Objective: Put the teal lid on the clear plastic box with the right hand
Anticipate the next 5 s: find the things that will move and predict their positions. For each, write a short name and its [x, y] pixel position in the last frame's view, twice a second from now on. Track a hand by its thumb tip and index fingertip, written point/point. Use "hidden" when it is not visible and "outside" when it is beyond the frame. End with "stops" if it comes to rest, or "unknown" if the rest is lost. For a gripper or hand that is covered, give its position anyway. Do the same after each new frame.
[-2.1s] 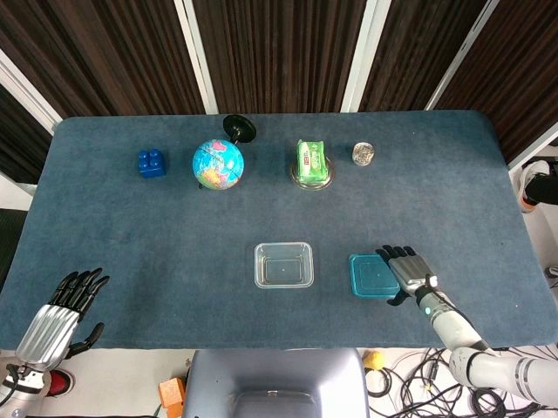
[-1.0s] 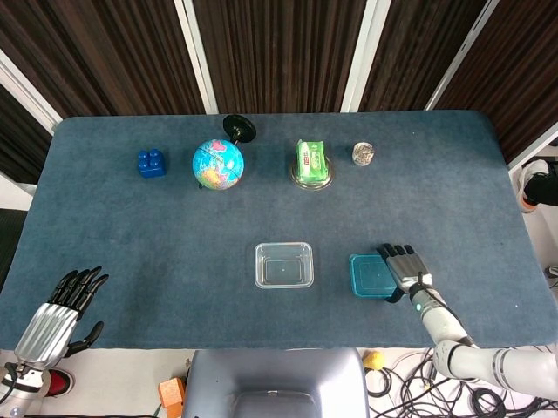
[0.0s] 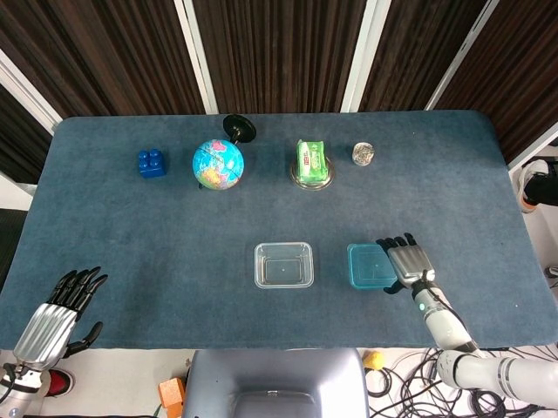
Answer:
teal plastic lid: [376, 266] [371, 250] [327, 252] [296, 258] [291, 260] [286, 261] [283, 262] stops
right robot hand: [385, 290]/[377, 241] [375, 276]/[373, 225] [330, 279]/[330, 225] [301, 285]/[300, 231] [296, 286]/[294, 234] [292, 287]/[289, 236] [290, 287]/[286, 236] [289, 288]/[285, 237] [290, 290]/[287, 238] [297, 293]/[289, 239] [300, 292]/[290, 237]

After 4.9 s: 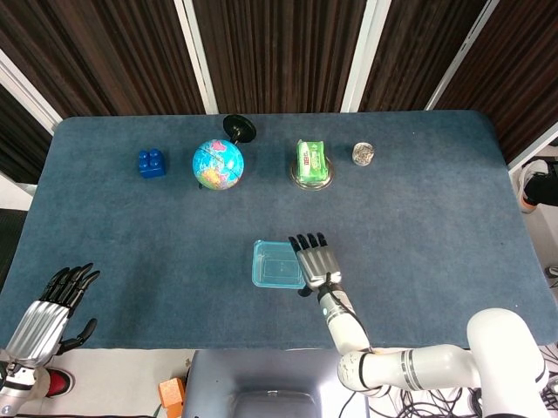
right robot hand: [299, 293]/[290, 238] [305, 290]/[291, 235] [276, 253]/[277, 230] [271, 244]/[274, 227] [270, 245]/[273, 228] [271, 246]/[274, 228] [272, 247]/[275, 229] [274, 254]/[273, 233] [268, 266]/[267, 246] stops

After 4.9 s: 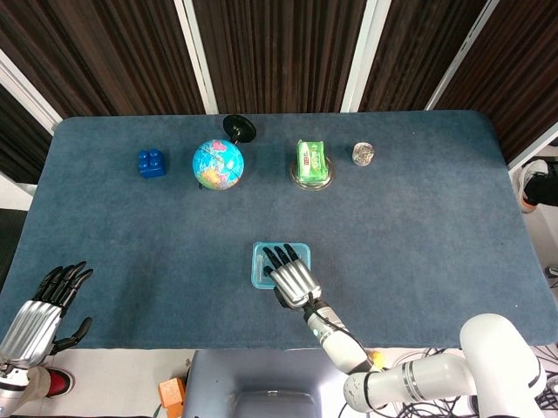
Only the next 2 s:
right robot hand: [266, 267]/[264, 248] [266, 268]/[264, 249] [267, 268]/[265, 249] [296, 277]/[280, 245] [427, 306]/[427, 256]

